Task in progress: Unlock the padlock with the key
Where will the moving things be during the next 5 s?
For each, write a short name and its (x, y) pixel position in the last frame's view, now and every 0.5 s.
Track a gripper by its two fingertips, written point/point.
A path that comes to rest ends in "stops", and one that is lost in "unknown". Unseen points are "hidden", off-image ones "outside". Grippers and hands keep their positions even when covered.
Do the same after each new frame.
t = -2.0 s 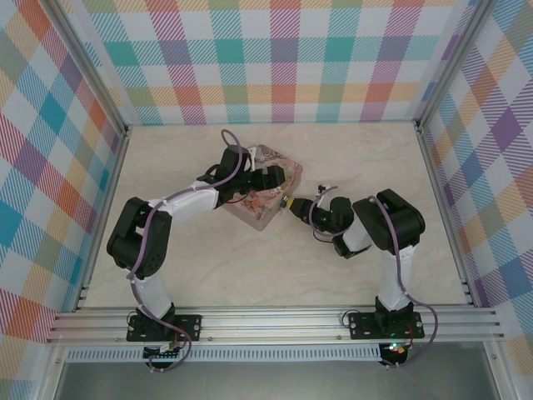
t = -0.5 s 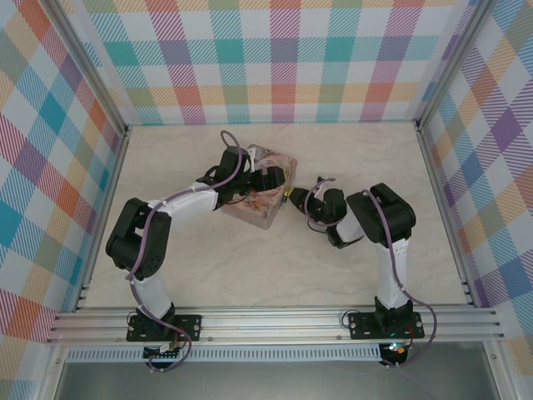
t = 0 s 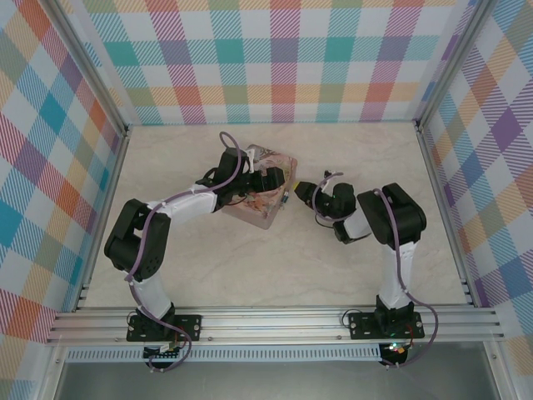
robot's left gripper: (262, 182)/(283, 178) (262, 183)/(282, 179) (262, 183)/(282, 179) (262, 184)/(282, 179) (262, 184)/(282, 179) (262, 183)/(282, 179) (262, 183)/(282, 179) (262, 183)/(282, 179) (244, 168)/(266, 162) (235, 171)/(256, 163) (235, 172)/(257, 164)
robot's right gripper: (295, 184)/(299, 187) (291, 184)/(293, 187) (290, 186)/(292, 188) (288, 196)/(290, 198) (289, 200)/(292, 203) (283, 201)/(287, 204) (284, 200)/(288, 203) (284, 200)/(288, 203) (285, 201)/(289, 204) (284, 201)/(288, 203) (288, 202)/(291, 204)

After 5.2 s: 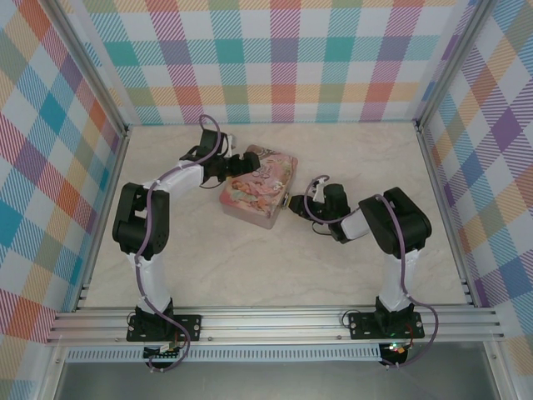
pink illustrated tin box: (259, 186) (261, 186) (263, 188) (266, 189) (264, 187) (264, 184) (264, 183) (264, 183) (266, 183) (271, 186) (271, 187)
robot's left gripper: (236, 172)/(258, 165) (241, 165)/(262, 162) (250, 158)/(266, 159) (258, 159)/(271, 161) (257, 158)/(271, 160) (261, 153)/(273, 156) (263, 152)/(273, 154) (264, 154)/(275, 156) (265, 154)/(276, 156) (264, 156)/(278, 157) (254, 161)/(273, 162)
robot's right gripper: (289, 201)/(293, 203) (303, 199)/(310, 203) (298, 203)/(306, 206) (292, 202)/(298, 206) (288, 201)/(293, 204) (283, 201)/(289, 204) (281, 200)/(286, 202) (282, 201)/(286, 203) (285, 199)/(286, 200) (294, 200)/(295, 200) (297, 198)/(298, 199)

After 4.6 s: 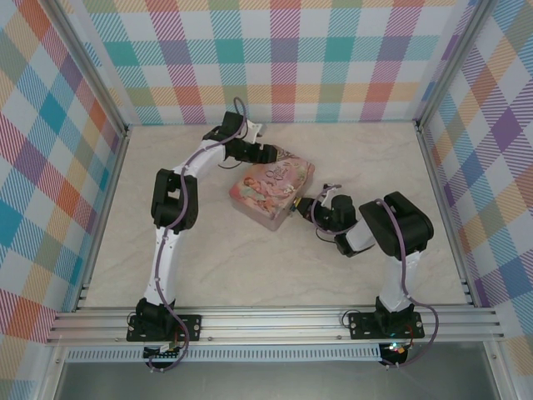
pink illustrated tin box: (272, 187) (271, 188) (269, 187) (267, 187) (265, 186) stops
robot's left gripper: (263, 158)/(277, 159) (252, 156)/(271, 158) (247, 155)/(266, 157) (269, 170)/(289, 175) (266, 186)/(286, 191) (266, 184)/(286, 190) stops
robot's right gripper: (297, 200)/(298, 200) (296, 201)/(297, 202) (290, 209)/(291, 210) (292, 208)/(293, 208) (295, 195)/(295, 195) (299, 190)/(302, 192) (294, 207)/(299, 210) (288, 207)/(293, 209) (286, 205)/(291, 207) (286, 202)/(287, 203) (293, 208)/(294, 209)

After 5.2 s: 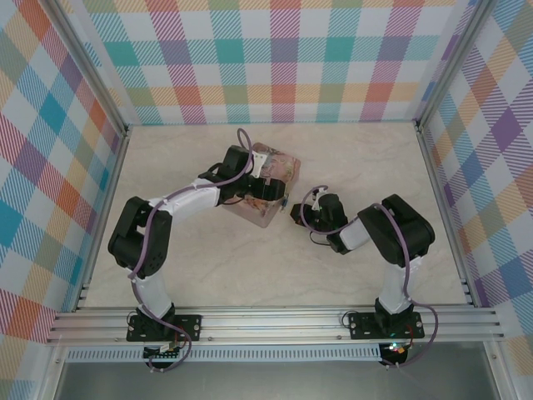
pink illustrated tin box: (261, 184) (255, 192) (254, 194) (254, 194) (252, 195) (250, 194) (248, 192) stops
small blue padlock: (285, 201) (281, 209) (280, 211) (279, 212) (278, 211) (278, 205) (277, 201) (278, 199) (279, 196) stops
small silver key: (282, 209) (281, 217) (280, 219) (279, 220) (277, 219) (277, 213) (277, 209) (278, 208) (279, 205) stops
robot's left gripper: (262, 185)/(283, 190) (256, 195)/(276, 200) stops
robot's right gripper: (291, 209)/(293, 209) (285, 214)/(291, 216) (279, 214)/(286, 216) (278, 214)/(279, 214) (281, 214)/(281, 214) (281, 208)/(281, 208) (280, 203)/(280, 203) (282, 199)/(282, 199) (283, 196)/(283, 196) stops

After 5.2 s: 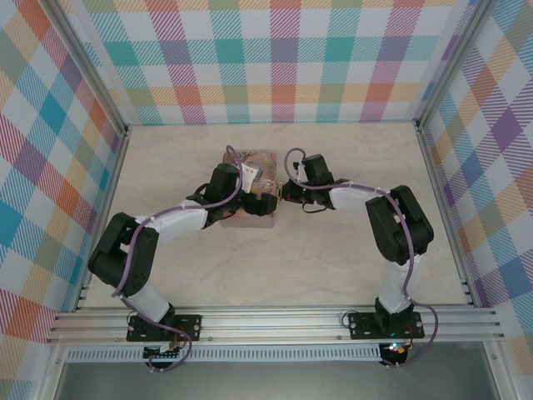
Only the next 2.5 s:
small blue padlock: (280, 191) (288, 189) (301, 207) (301, 236) (306, 238) (306, 238)
small silver key: (280, 200) (289, 198) (301, 217) (299, 245) stops
robot's left gripper: (256, 194)/(276, 202) (255, 196)/(275, 203) (235, 187)/(256, 186) (208, 190)/(229, 182) (168, 200)/(192, 187) (156, 214)/(184, 206)
robot's right gripper: (283, 192)/(284, 192) (290, 181)/(290, 181) (303, 210)/(304, 210) (302, 238)/(306, 240) (327, 202)/(351, 207) (350, 202)/(377, 203)

